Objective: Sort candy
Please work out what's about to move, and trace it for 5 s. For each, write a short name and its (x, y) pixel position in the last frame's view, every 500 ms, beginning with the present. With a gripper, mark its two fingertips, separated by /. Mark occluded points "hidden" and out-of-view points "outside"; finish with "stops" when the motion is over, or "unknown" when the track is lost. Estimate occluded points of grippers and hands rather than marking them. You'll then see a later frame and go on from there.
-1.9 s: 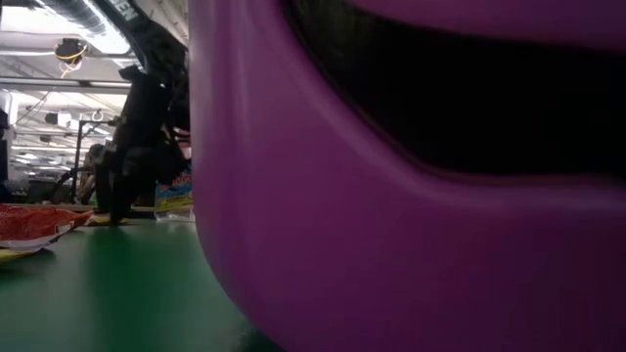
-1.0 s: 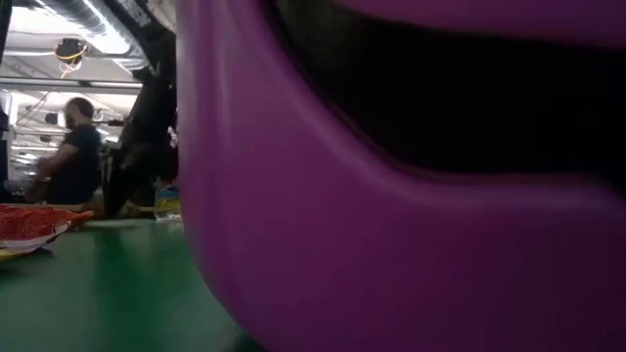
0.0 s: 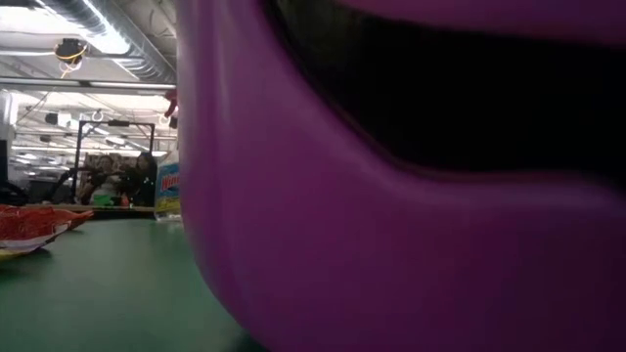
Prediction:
black robot gripper: outside outside outside outside outside outside (149, 58)/(156, 53) (153, 70)/(160, 64) (187, 90)/(193, 83) (220, 110)/(225, 101) (242, 134)/(247, 124)

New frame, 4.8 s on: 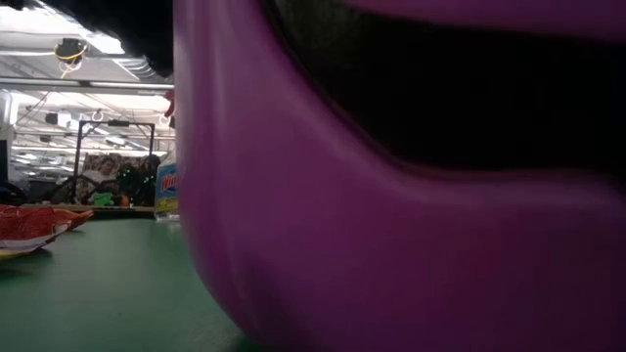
black robot gripper: (240, 122)/(245, 112) (245, 152)/(250, 141) (249, 175)/(254, 163) (250, 169)/(255, 157) (256, 156)/(261, 144) (263, 128)/(268, 118) (264, 112)/(269, 102) stops

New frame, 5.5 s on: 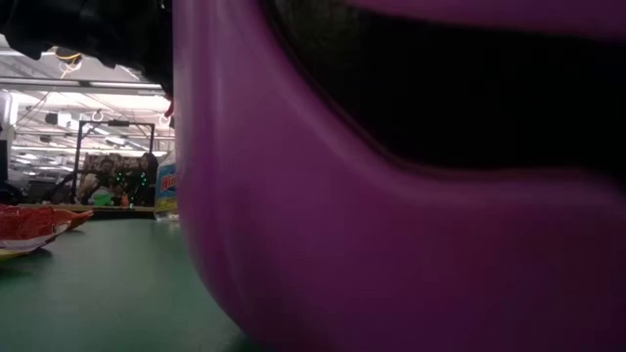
black robot gripper: (264, 122)/(269, 112) (264, 127)/(269, 117) (264, 129)/(269, 119) (264, 131)/(269, 121) (264, 132)/(269, 122) (262, 134)/(267, 125) (262, 135)/(267, 125) (262, 135)/(267, 125) (262, 134)/(267, 124) (257, 146)/(262, 136) (248, 167)/(253, 158)

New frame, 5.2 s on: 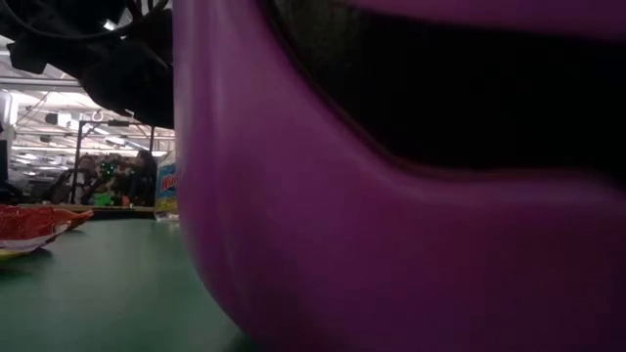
black robot gripper: (245, 176)/(249, 166) (245, 180)/(249, 170) (245, 184)/(249, 174) stops

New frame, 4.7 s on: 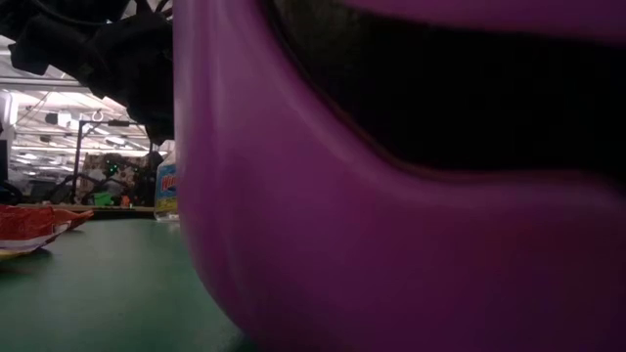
black robot gripper: (245, 191)/(249, 181) (245, 188)/(249, 178) (245, 186)/(249, 177) (245, 186)/(249, 176) (250, 160)/(255, 151) (259, 120)/(264, 110) (259, 117)/(264, 108) (261, 119)/(266, 110) stops

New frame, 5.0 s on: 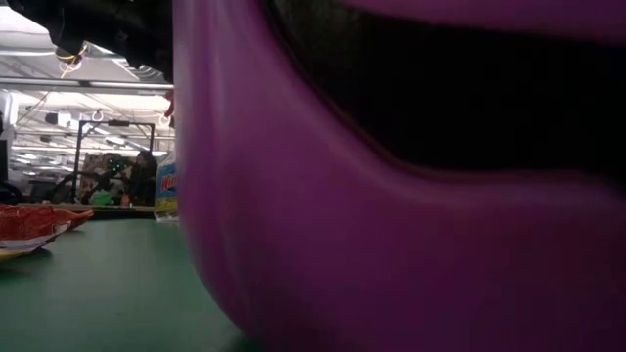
black robot gripper: (265, 118)/(270, 109) (262, 116)/(267, 106) (261, 115)/(266, 106) (261, 115)/(266, 106) (260, 117)/(265, 107) (248, 136)/(254, 126) (221, 182)/(228, 172) (223, 230)/(231, 220) (225, 242)/(231, 234) (225, 151)/(231, 144) (225, 83)/(231, 76)

